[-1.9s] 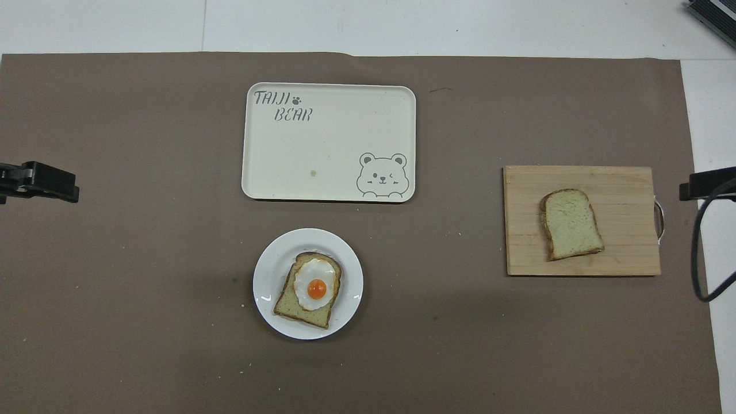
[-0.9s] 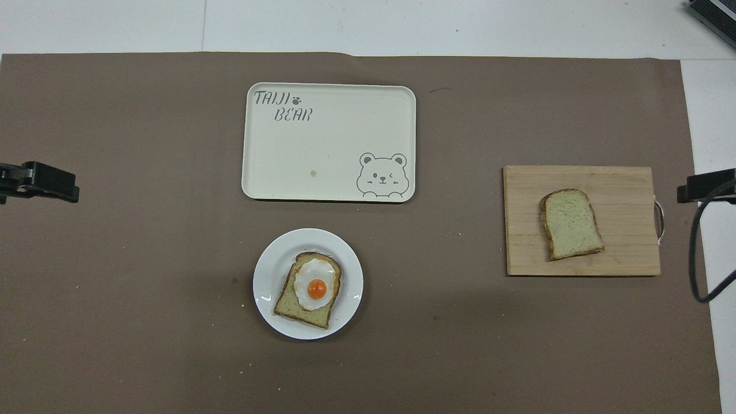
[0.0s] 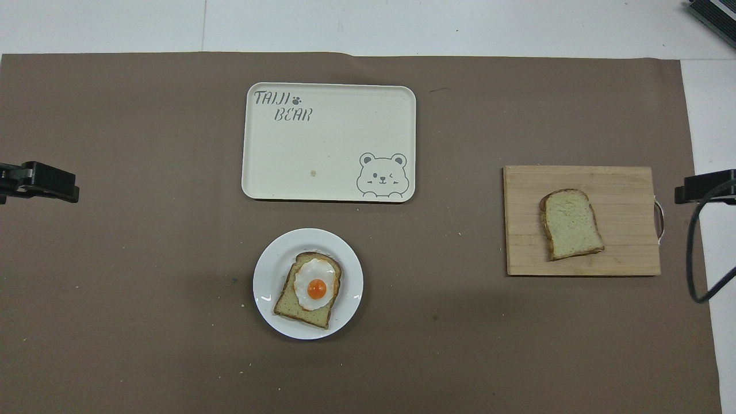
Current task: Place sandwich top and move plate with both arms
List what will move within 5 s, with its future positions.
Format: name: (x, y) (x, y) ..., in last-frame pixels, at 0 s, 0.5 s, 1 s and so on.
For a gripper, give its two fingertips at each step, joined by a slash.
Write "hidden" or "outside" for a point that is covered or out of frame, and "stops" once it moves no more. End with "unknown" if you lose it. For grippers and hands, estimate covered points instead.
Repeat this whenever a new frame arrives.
robot's right gripper: outside/(681, 195) outside/(674, 190) (701, 187)/(640, 184) (652, 182)/(598, 182) (629, 181)/(586, 186) (619, 178)/(579, 183) (617, 183)/(578, 188) (614, 198)/(577, 203) (615, 208)/(581, 216) (609, 212)/(576, 219) (590, 215)/(581, 217)

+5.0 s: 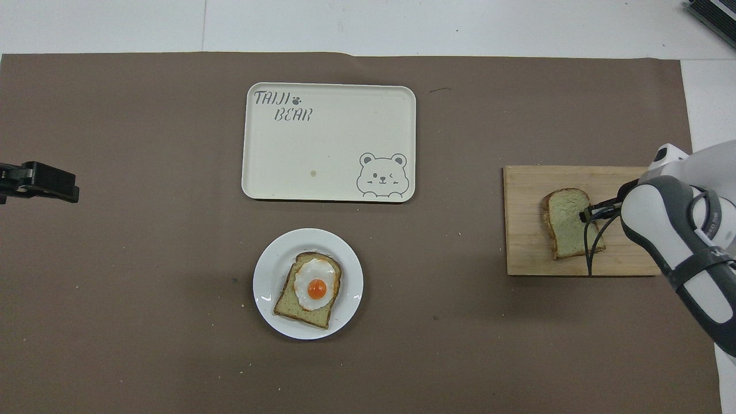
plain bread slice: (574, 223) (574, 223) (575, 216) (576, 205) (564, 205) (533, 209) (457, 217) (393, 232) (342, 250) (308, 267) (300, 277)
robot's right gripper: (590, 215)/(581, 217) (588, 215)/(585, 216) (590, 210)/(588, 211) (597, 196)/(594, 197) (583, 198)/(580, 199) (556, 199)/(554, 200) (479, 211)/(476, 211) (415, 225)/(412, 225) (364, 247)/(361, 247) (326, 260)/(323, 260) (321, 275)/(318, 275)

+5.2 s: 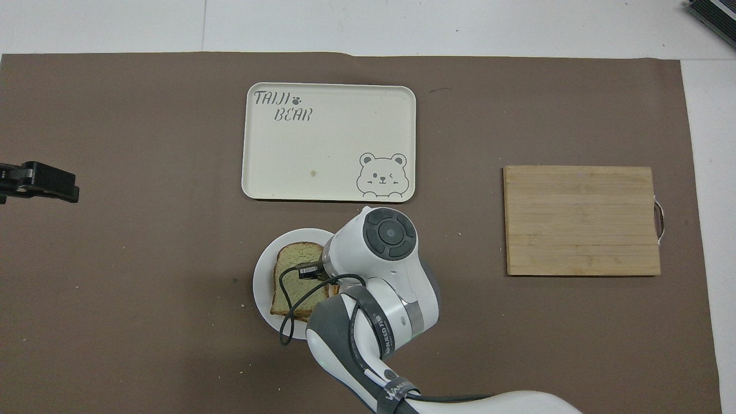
robot's left gripper: (70, 194)/(2, 196) (70, 194)/(2, 196) (70, 194)/(2, 196) (70, 194)/(2, 196) (70, 194)/(2, 196) (103, 197)/(42, 200) (182, 220)/(142, 222) (244, 257)/(214, 258) (265, 281)/(239, 280) (270, 288)/(250, 286) (273, 285)/(272, 285)
robot's right gripper: (323, 274)/(320, 274) (357, 252)/(323, 253) (419, 216)/(376, 217) (494, 188)/(446, 188) (555, 167)/(501, 166) (625, 165)/(563, 159) (718, 167)/(651, 152) outside/(717, 174) outside/(683, 192) outside/(680, 203) outside/(680, 204)

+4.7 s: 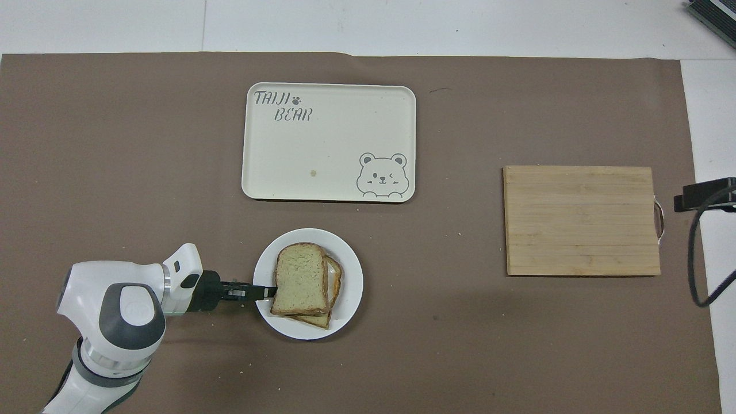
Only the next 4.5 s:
plain bread slice: (300, 279) (295, 257) (294, 214) (298, 156) (312, 140) (325, 140) stops
white round plate: (308, 284) (303, 260) (301, 216) (305, 159) (318, 143) (331, 143) stops
bread slice with fried egg: (309, 290) (305, 266) (304, 224) (308, 167) (320, 150) (333, 149) stops
robot's left gripper: (275, 289)/(265, 288) (272, 278)/(270, 278) (264, 225)/(262, 226) (266, 164)/(264, 166) (277, 154)/(275, 156) (290, 148)/(278, 156) (250, 124)/(222, 140) (190, 123)/(146, 134) (114, 160)/(58, 165) (97, 172)/(35, 175)

